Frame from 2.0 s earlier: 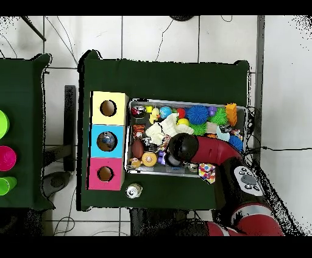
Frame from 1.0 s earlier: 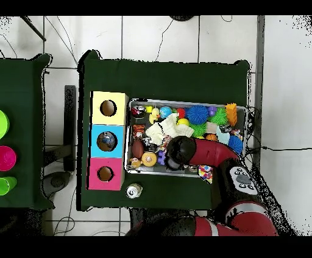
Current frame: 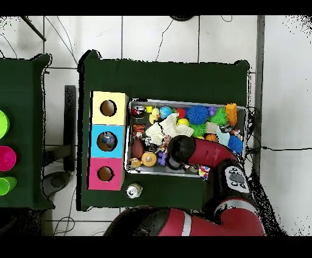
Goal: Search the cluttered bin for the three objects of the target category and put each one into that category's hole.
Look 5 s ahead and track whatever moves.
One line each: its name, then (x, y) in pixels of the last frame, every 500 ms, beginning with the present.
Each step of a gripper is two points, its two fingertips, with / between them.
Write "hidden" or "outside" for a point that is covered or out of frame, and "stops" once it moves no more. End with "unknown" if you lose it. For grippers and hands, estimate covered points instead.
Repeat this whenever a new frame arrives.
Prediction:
crushed clear plastic bottle: (175, 166) (175, 166) (175, 166) (175, 166) (175, 166) (175, 166) (175, 166) (177, 164) (181, 160) (185, 155) (189, 151)
gripper: (178, 159)/(185, 164) (179, 158)/(186, 164) (184, 161)/(184, 161) (184, 161)/(184, 161) (184, 160)/(184, 160) (184, 161)/(184, 161) (187, 162)/(187, 162) (188, 164)/(188, 164) (191, 158)/(191, 158) (195, 152)/(195, 152) (200, 149)/(200, 149)

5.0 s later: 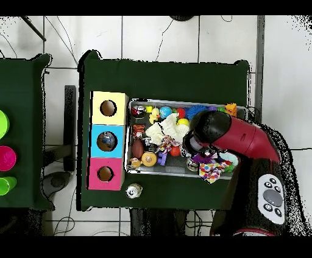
crushed clear plastic bottle: (189, 151) (190, 150) (191, 148) (193, 143) (196, 134) (197, 125) (192, 111) (176, 97) (165, 89) (160, 82) (150, 76)
gripper: (200, 148)/(200, 148) (201, 148)/(201, 148) (203, 145)/(203, 145) (204, 141)/(204, 141) (207, 132)/(207, 132) (209, 118)/(209, 118) (203, 103)/(203, 103) (187, 91)/(187, 91) (178, 84)/(178, 84) (174, 78)/(174, 78) (162, 70)/(162, 70)

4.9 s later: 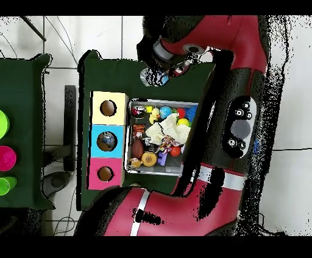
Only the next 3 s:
crushed clear plastic bottle: (154, 76) (135, 74) (121, 76) (118, 79) (113, 83) (101, 89) (94, 93)
gripper: (168, 72)/(168, 72) (149, 70)/(149, 70) (134, 72)/(134, 72) (132, 76)/(132, 76) (129, 79)/(129, 79) (116, 86)/(116, 86) (108, 94)/(108, 94)

